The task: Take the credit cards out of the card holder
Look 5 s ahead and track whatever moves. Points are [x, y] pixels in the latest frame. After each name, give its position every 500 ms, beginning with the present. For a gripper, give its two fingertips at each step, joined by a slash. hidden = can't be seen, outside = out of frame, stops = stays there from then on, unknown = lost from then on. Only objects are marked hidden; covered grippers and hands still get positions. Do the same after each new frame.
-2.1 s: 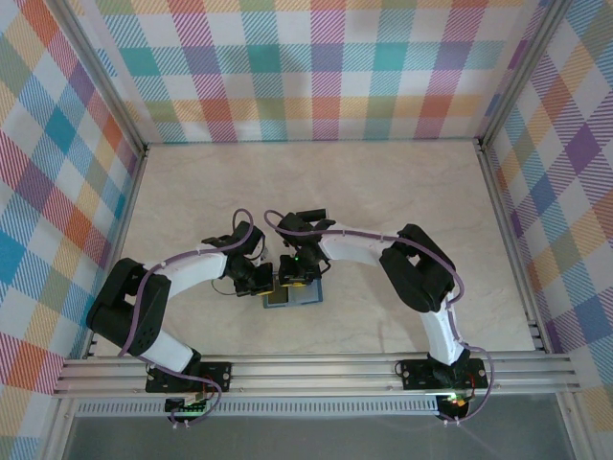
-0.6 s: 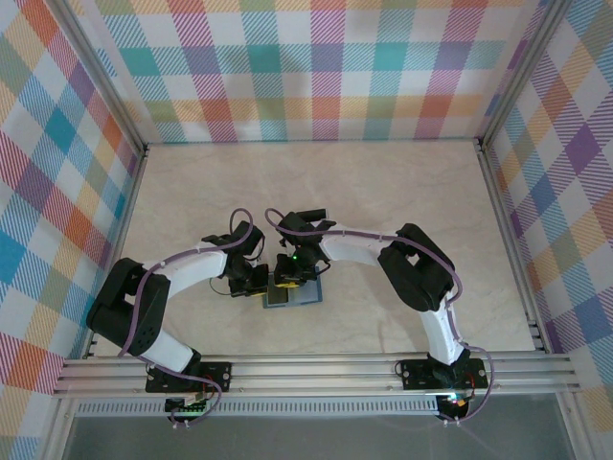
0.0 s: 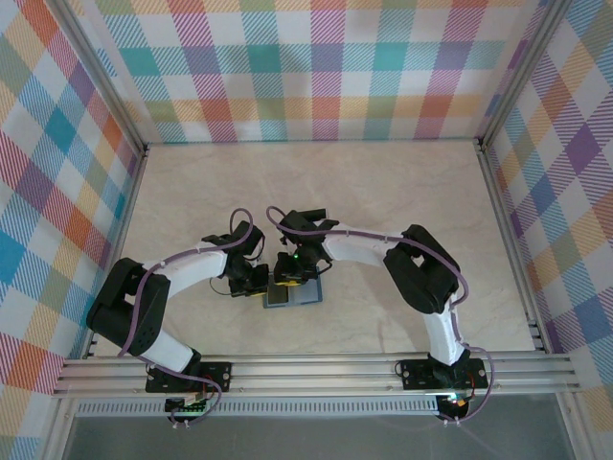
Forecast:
dark credit card: [278, 288] [278, 288] [278, 288] [278, 288] [280, 288] [282, 288] [284, 287] [284, 287] [284, 287] [287, 287] [292, 286]
robot's right gripper: [281, 276]/[288, 276] [283, 279]/[289, 279] [282, 279]/[289, 279] [283, 277]/[290, 277] [284, 279]/[290, 279] [285, 278]/[293, 278] [286, 276]/[296, 276] [290, 276]/[299, 276] [290, 279]/[296, 279] [289, 278]/[293, 279] [298, 275]/[300, 275]

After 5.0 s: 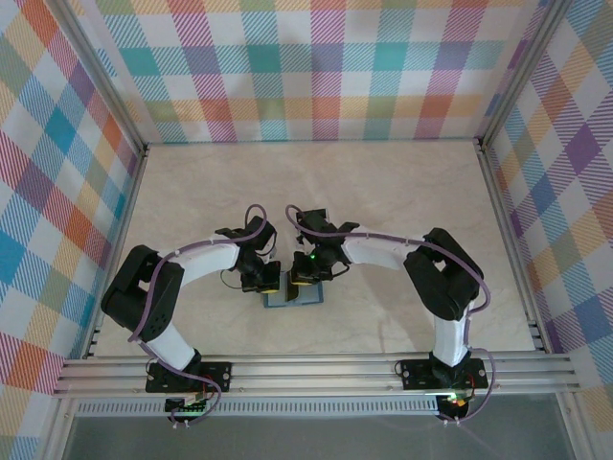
dark credit card: [292, 286] [300, 285] hidden hidden [310, 216] stops
robot's left gripper: [277, 289]/[277, 289] [277, 288]/[277, 288] [271, 281]/[275, 281] [266, 270]/[273, 270] [259, 274]/[266, 274] [258, 275]/[266, 275] [257, 275]/[264, 275] [247, 271]/[266, 272] [212, 248]/[247, 249] [179, 232]/[213, 226] [180, 230]/[212, 223]
robot's right gripper: [298, 275]/[300, 275] [306, 272]/[308, 272] [307, 260]/[308, 260] [318, 244]/[318, 244] [319, 213]/[319, 212] [316, 208]/[316, 207] [317, 209]/[316, 203] [320, 207]/[320, 189] [351, 221]/[369, 193] [405, 227]/[438, 220] [411, 218]/[444, 219]

